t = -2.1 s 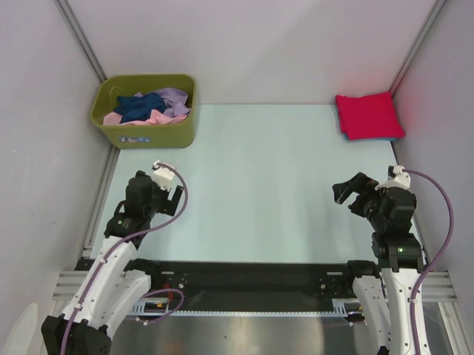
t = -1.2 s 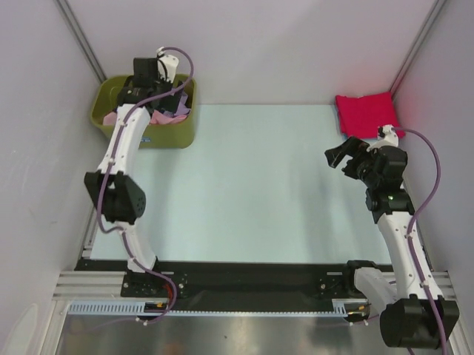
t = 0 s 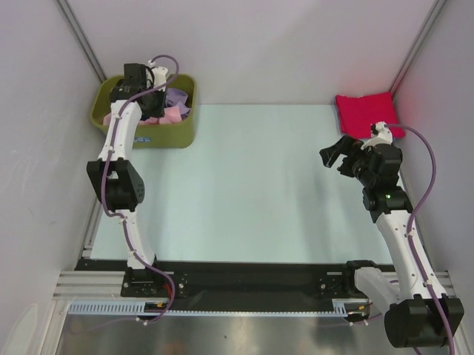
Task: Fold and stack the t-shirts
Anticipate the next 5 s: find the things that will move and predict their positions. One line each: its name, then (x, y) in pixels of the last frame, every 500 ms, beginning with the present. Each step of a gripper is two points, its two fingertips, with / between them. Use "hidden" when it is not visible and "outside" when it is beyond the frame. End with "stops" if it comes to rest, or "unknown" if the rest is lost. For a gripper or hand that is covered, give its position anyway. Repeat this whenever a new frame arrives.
pink t-shirt: (150, 117) (128, 90) (150, 169) (196, 209) (211, 218) (211, 218) (215, 218) (249, 212) (260, 212) (263, 198) (256, 194)
robot's left gripper: (164, 115)/(164, 115) (99, 34)/(99, 34) (95, 61)/(95, 61) (223, 121)/(223, 121) (202, 135)/(218, 145) (183, 225)/(194, 241) (189, 224)/(189, 224) (218, 216)/(222, 239) (231, 229)/(231, 235) (199, 179)/(199, 179) (193, 158)/(202, 162)
robot's right gripper: (322, 151)/(344, 158) (322, 149)/(343, 155) (321, 152)/(342, 156) (320, 160)/(340, 169) (274, 198)/(294, 205) (246, 217)/(260, 221) (257, 213)/(257, 213) (312, 202)/(312, 202) (326, 209)/(326, 209) (337, 200)/(337, 200) (328, 185)/(328, 185)

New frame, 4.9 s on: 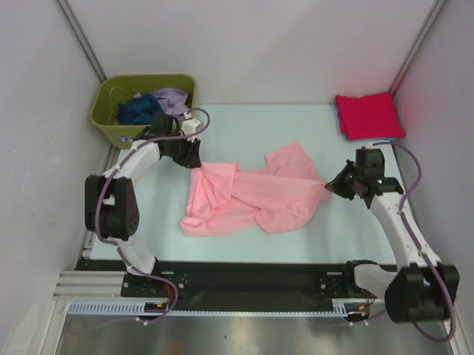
pink t-shirt: (256, 195) (257, 194) (257, 193) (258, 191) (251, 159) (249, 157) (254, 114) (263, 121) (274, 146) (280, 152) (280, 152)
robot's left gripper: (195, 162)/(200, 165) (192, 179)/(201, 190) (197, 204)/(203, 215) (198, 203)/(198, 203) (152, 128)/(152, 128) (146, 122)/(146, 122) (159, 47)/(159, 47) (180, 103)/(181, 103) (190, 210)/(191, 214) (189, 165)/(193, 179) (198, 175)/(199, 188)
robot's right gripper: (328, 187)/(328, 187) (321, 179)/(339, 191) (298, 222)/(316, 234) (308, 214)/(308, 214) (357, 135)/(357, 135) (363, 120)/(363, 120) (352, 43)/(352, 43) (361, 85)/(361, 85) (324, 203)/(324, 203) (335, 195)/(335, 195) (336, 192)/(336, 192)

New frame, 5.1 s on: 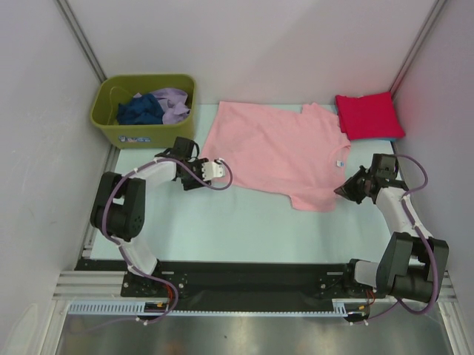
pink t-shirt: (280, 152) (280, 153) (273, 160) (273, 160) (273, 160) (272, 165) (271, 171) (271, 170) (271, 167) stops
robot's left gripper: (196, 175)/(198, 186) (194, 177)/(194, 177) (188, 193)/(188, 193) (189, 189)/(189, 189) (189, 189)/(189, 189) (186, 197)/(186, 197) (184, 212)/(184, 212) (188, 183)/(188, 183) (190, 176)/(190, 176) (187, 166)/(192, 173) (194, 193)/(197, 204)
robot's right gripper: (336, 191)/(336, 191) (338, 194)/(338, 194) (325, 179)/(329, 182) (341, 186)/(350, 192) (328, 204)/(337, 210) (343, 205)/(343, 205) (349, 216)/(349, 216) (336, 173)/(336, 173) (334, 162)/(334, 162) (342, 163)/(351, 168) (342, 193)/(351, 199)

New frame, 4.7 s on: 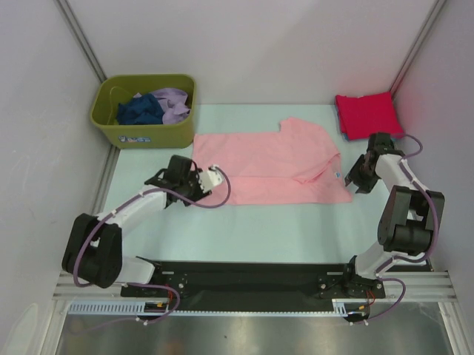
pink t-shirt: (271, 166) (271, 166) (268, 181) (264, 198) (263, 203) (263, 203) (263, 203) (263, 204) (264, 211) (264, 215) (264, 215)
robot's left gripper: (192, 186)/(196, 197) (196, 195)/(196, 195) (188, 207)/(188, 207) (183, 234)/(183, 234) (173, 194)/(181, 214) (177, 165)/(187, 172) (177, 164)/(187, 172) (187, 171)/(187, 171) (185, 169)/(185, 169) (184, 201)/(184, 201) (186, 202)/(186, 202)
robot's right gripper: (347, 185)/(356, 191) (345, 196)/(348, 198) (350, 210)/(350, 210) (349, 237)/(349, 237) (361, 186)/(374, 205) (319, 127)/(327, 129) (286, 145)/(296, 144) (292, 149)/(292, 149) (310, 162)/(310, 162) (323, 206)/(323, 206) (315, 204)/(322, 206)

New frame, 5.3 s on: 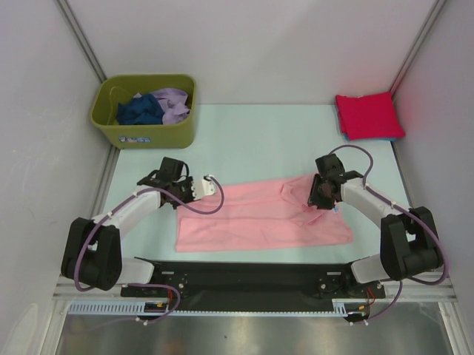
robot's left gripper: (186, 198)/(186, 198) (186, 197)/(186, 197) (186, 194)/(186, 194) (185, 197)/(185, 201) (184, 183)/(188, 201) (182, 181)/(189, 198) (182, 182)/(190, 198) (178, 178)/(190, 192) (183, 191)/(183, 191) (176, 187)/(184, 197) (178, 182)/(187, 194)
robot's right gripper: (310, 204)/(318, 207) (315, 207)/(315, 207) (331, 200)/(331, 200) (329, 222)/(334, 225) (310, 187)/(324, 193) (293, 207)/(295, 208) (287, 221)/(292, 222) (322, 181)/(339, 189) (328, 182)/(328, 182) (330, 173)/(345, 181) (341, 227)/(350, 240)

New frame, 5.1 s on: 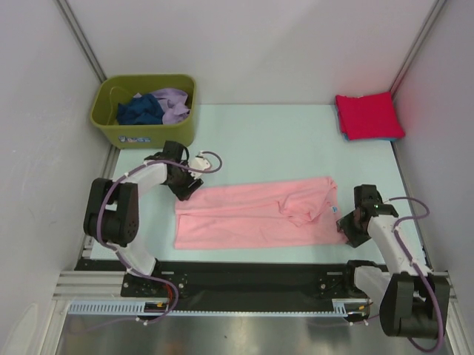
pink t-shirt: (264, 214) (261, 212) (261, 199) (261, 190) (261, 190) (261, 190) (262, 183) (264, 167) (264, 161) stops
robot's left gripper: (180, 187)/(188, 198) (191, 207)/(191, 207) (218, 238)/(218, 239) (230, 239)/(232, 251) (219, 223)/(214, 245) (232, 244)/(220, 256) (229, 249)/(229, 249) (244, 183)/(244, 183) (242, 165)/(242, 165) (232, 146)/(238, 160) (222, 137)/(233, 150)
robot's right gripper: (340, 230)/(348, 242) (340, 221)/(340, 221) (306, 141)/(306, 141) (291, 121)/(302, 127) (306, 143)/(322, 149) (281, 250)/(295, 253) (280, 250)/(280, 250) (290, 183)/(290, 183) (289, 167)/(291, 169) (303, 140)/(312, 145) (271, 180)/(276, 181)

